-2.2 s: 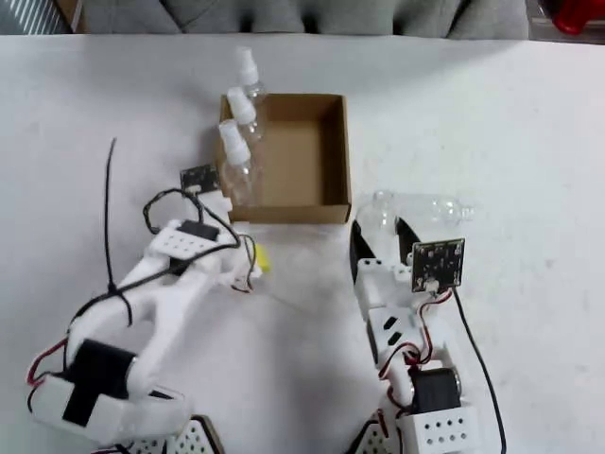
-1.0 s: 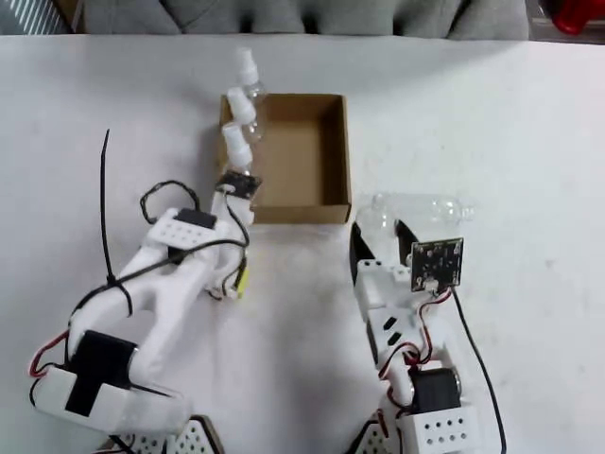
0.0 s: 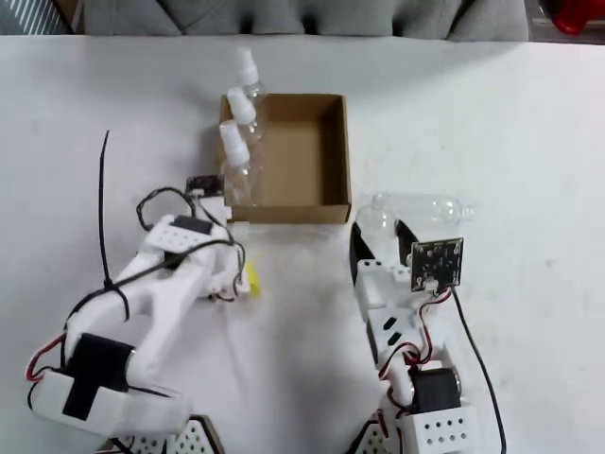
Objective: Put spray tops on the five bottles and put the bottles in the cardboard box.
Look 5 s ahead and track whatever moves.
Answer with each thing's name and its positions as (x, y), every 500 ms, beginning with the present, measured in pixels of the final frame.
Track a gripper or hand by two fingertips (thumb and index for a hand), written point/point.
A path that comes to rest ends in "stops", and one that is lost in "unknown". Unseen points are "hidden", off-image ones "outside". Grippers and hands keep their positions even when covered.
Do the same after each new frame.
white spray top with tube: (220, 287) (212, 284) (199, 278) hidden (142, 161) (130, 133) (119, 89) (148, 72) (170, 113) (185, 120) (200, 126)
clear plastic bottle: (378, 220) (378, 214) (376, 201) (328, 206) (302, 220) (280, 219) (257, 216) (227, 234) (233, 253) stops
left gripper: (210, 282)/(257, 294) (205, 277)/(249, 288) (196, 270)/(240, 283) (174, 231)/(209, 231) (138, 168)/(169, 156) (108, 128)/(153, 111) (85, 78)/(146, 60) (122, 49)/(174, 45) (154, 83)/(195, 87) (171, 92)/(210, 98) (188, 100)/(226, 108)
right gripper: (354, 221)/(399, 219) (356, 214)/(400, 212) (354, 202)/(399, 198) (305, 212)/(353, 199) (279, 231)/(325, 211) (257, 232)/(302, 207) (234, 228)/(279, 201) (203, 248)/(241, 218) (209, 268)/(244, 236) stops

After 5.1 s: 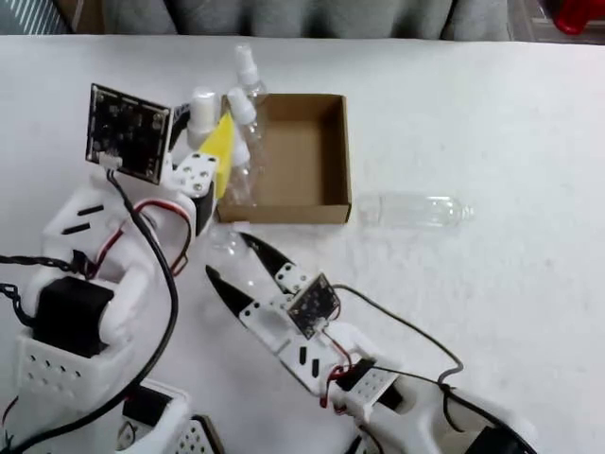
white spray top with tube: (203, 128) (206, 148) (208, 174) (210, 202) (213, 215) (216, 224) (224, 235) (226, 238) (231, 235) (237, 231) (247, 223)
clear plastic bottle: (233, 253) (233, 253) (233, 253) (233, 253) (233, 253) (233, 253) (233, 253) (233, 253) (236, 253) (239, 252) (248, 248)
left gripper: (191, 102)/(229, 111) (194, 129)/(231, 135) (197, 157)/(232, 164) (199, 185)/(233, 192) (200, 198)/(234, 202) (202, 208)/(235, 212) (212, 219)/(245, 228) (214, 223)/(248, 228) (206, 227)/(260, 242) (199, 232)/(261, 251) (190, 235)/(218, 245)
right gripper: (206, 265)/(240, 233) (205, 266)/(239, 233) (206, 266)/(239, 233) (206, 266)/(238, 233) (206, 266)/(239, 234) (206, 266)/(240, 234) (207, 266)/(241, 234) (209, 266)/(243, 232) (210, 263)/(246, 230) (214, 260)/(250, 228) (225, 255)/(262, 225)

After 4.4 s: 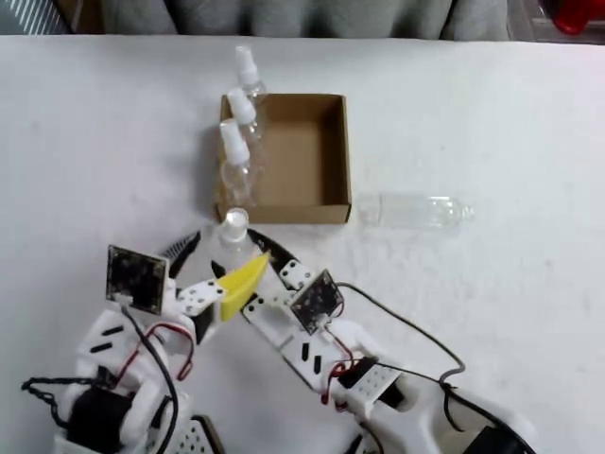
white spray top with tube: (235, 233) (245, 224) (261, 211) (285, 191) (287, 197) (294, 208) (308, 216) (321, 224) (344, 192) (356, 148) (354, 113)
clear plastic bottle: (237, 253) (246, 248) (257, 237) (264, 214) (255, 215) (257, 216) (269, 213) (282, 211) (316, 188) (332, 153) (337, 122)
left gripper: (200, 231)/(269, 253) (192, 234)/(227, 246) (197, 244)/(204, 247) (242, 273)/(248, 277) (250, 275)/(257, 279) (231, 253)/(238, 256) (202, 249)/(210, 251) (174, 245)/(181, 247) (166, 268)/(174, 270) stops
right gripper: (212, 261)/(248, 229) (223, 256)/(259, 226) (237, 243)/(275, 218) (251, 218)/(296, 202) (247, 220)/(294, 207) (249, 225)/(298, 215) (263, 225)/(311, 218) (276, 225)/(324, 220) (302, 192)/(348, 192) (321, 151)/(367, 153) (320, 120)/(364, 123)

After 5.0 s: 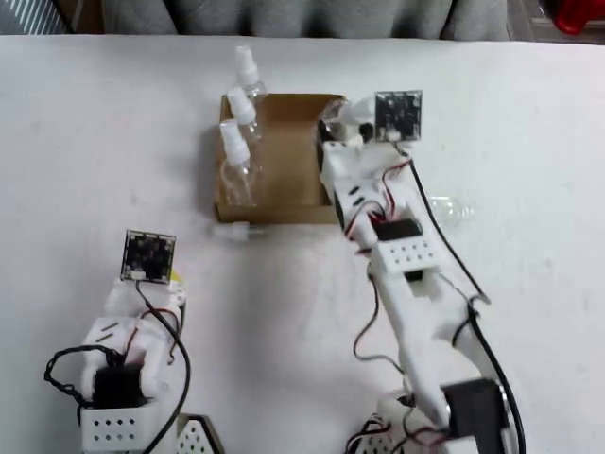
white spray top with tube: (354, 113) (344, 100) (339, 90) (338, 86) hidden hidden hidden hidden hidden hidden hidden
clear plastic bottle: (337, 122) (330, 115) (327, 108) stops
right gripper: (320, 120)/(364, 123) (314, 113)/(354, 111) (310, 107)/(349, 103) (310, 105)/(348, 100) (311, 103)/(349, 98) (312, 101)/(349, 96) (313, 99)/(350, 94) (313, 97)/(350, 93) (313, 96)/(350, 92) (313, 104)/(350, 99) (314, 110)/(352, 104)
human hand: outside outside outside outside outside outside outside outside (364, 452)/(350, 451) (349, 452)/(331, 441) (338, 452)/(319, 435)

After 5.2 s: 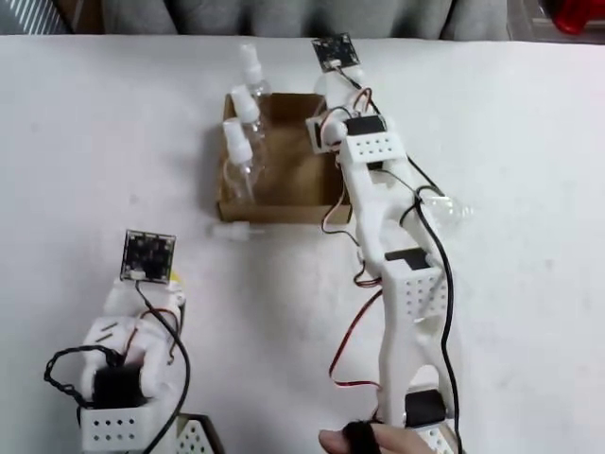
clear plastic bottle: (416, 210) (416, 210) (416, 210) (416, 210) (416, 210) (415, 212) (409, 221) (404, 230) (400, 229) (404, 226) (411, 232)
right gripper: (314, 110)/(353, 104) (315, 120)/(357, 112) (331, 142)/(372, 135) (405, 180)/(444, 180) (405, 190)/(446, 192) (388, 199)/(430, 199) (383, 236)/(418, 226) (405, 249)/(438, 243) (412, 226)/(452, 231) (396, 214)/(436, 224) (395, 225)/(432, 235)

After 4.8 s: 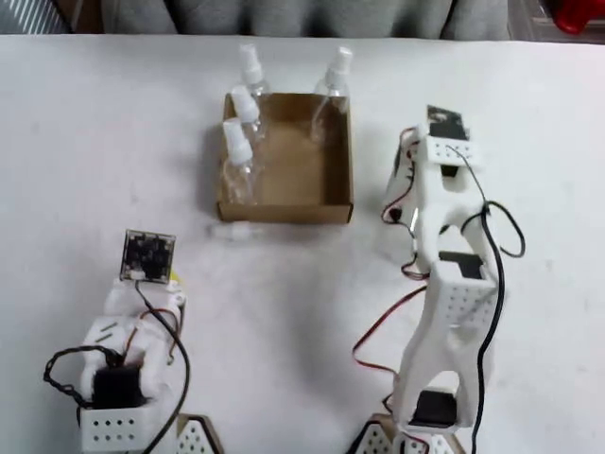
clear plastic bottle: (408, 222) (416, 246) (382, 284) (304, 317) (271, 312) (265, 308) stops
left gripper: (166, 268)/(174, 270) (166, 268)/(174, 270) (166, 268)/(174, 270) (162, 268)/(170, 271) (156, 270)/(164, 272) (156, 270)/(164, 272) (171, 274)/(178, 278) (202, 283)/(222, 292) (231, 288)/(280, 307) (233, 295)/(283, 317) (235, 302)/(286, 327)
right gripper: (394, 219)/(430, 230) (397, 234)/(435, 242) (363, 270)/(399, 266) (289, 318)/(320, 296) (255, 325)/(284, 301) (264, 326)/(294, 300) (299, 316)/(333, 292) (328, 285)/(363, 269) (331, 265)/(367, 252) stops

